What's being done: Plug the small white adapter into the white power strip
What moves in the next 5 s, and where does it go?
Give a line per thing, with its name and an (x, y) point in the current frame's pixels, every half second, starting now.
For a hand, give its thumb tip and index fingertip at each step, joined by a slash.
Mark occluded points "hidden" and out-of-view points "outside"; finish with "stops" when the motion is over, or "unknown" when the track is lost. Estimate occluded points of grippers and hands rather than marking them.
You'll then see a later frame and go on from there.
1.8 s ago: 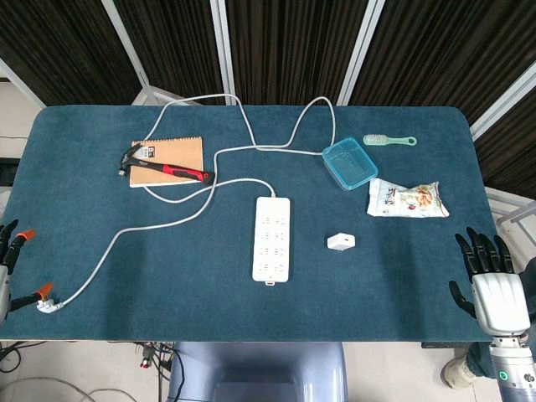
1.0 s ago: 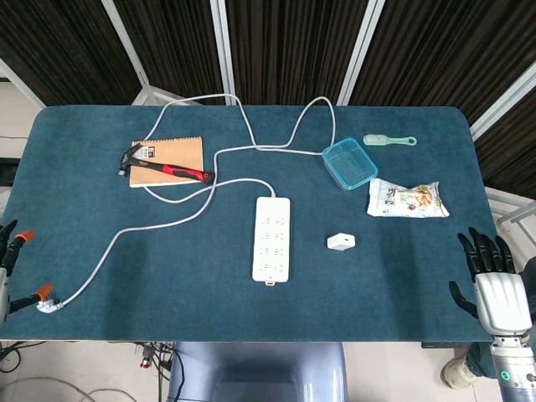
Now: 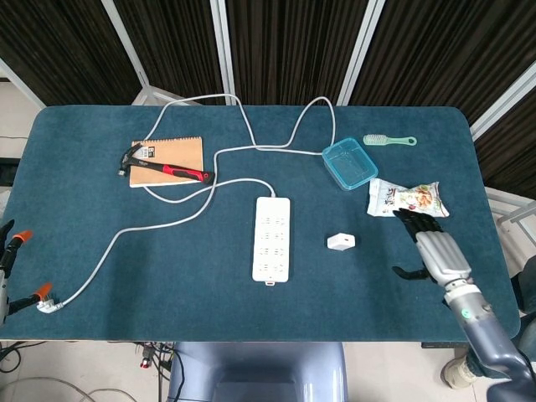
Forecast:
small white adapter: (341, 242) (341, 242) (341, 242) (341, 242) (340, 241) (337, 240) (323, 244) (305, 240) (297, 227) (291, 222) (284, 226)
right robot hand: (394, 268)/(395, 213) (363, 259)/(362, 219) (342, 253)/(341, 225) (338, 252)/(339, 231) (337, 249)/(339, 232) (334, 247)/(337, 231) (321, 251)/(321, 235) (303, 248)/(301, 231) (296, 236)/(293, 218) (291, 232)/(289, 213) (282, 235)/(282, 218)

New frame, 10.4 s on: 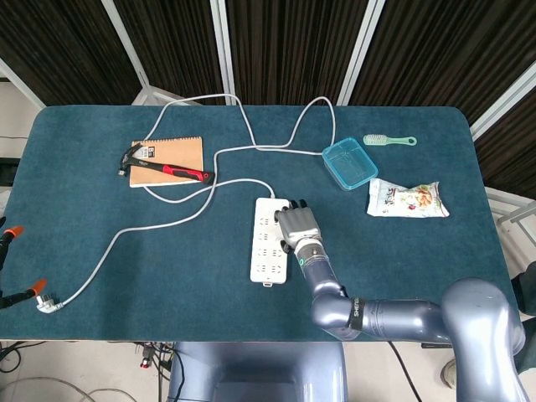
right robot hand: (282, 243)/(276, 220) (296, 230)/(291, 209) (295, 221)/(294, 216) (296, 225)/(294, 220) (292, 238)/(289, 231) (296, 241)/(294, 231) (291, 243)/(289, 234) (287, 237)/(286, 229) (287, 234)/(286, 226) (283, 231)/(283, 223) (279, 228)/(278, 220)

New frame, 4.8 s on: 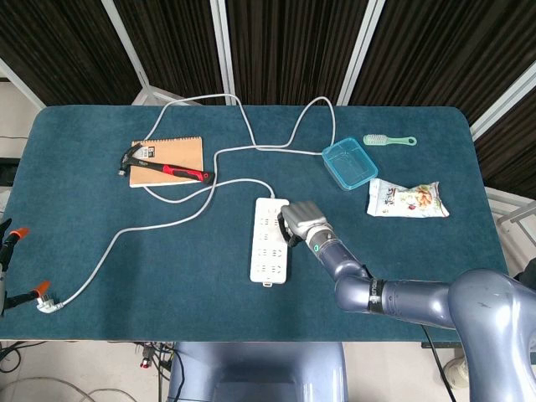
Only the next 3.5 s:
left robot hand: (48, 282)/(28, 230) (49, 282)/(28, 230) (49, 282)/(28, 230) (48, 282)/(27, 229) (47, 282)/(26, 229) (47, 282)/(26, 229) (55, 285)/(36, 232) (56, 283)/(39, 230)
right robot hand: (281, 228)/(281, 220) (275, 229)/(275, 220) (271, 229)/(270, 220) (270, 228)/(269, 219) (278, 220)/(277, 212) (297, 203)/(297, 194) (376, 210)/(371, 172) (426, 282)/(423, 245)

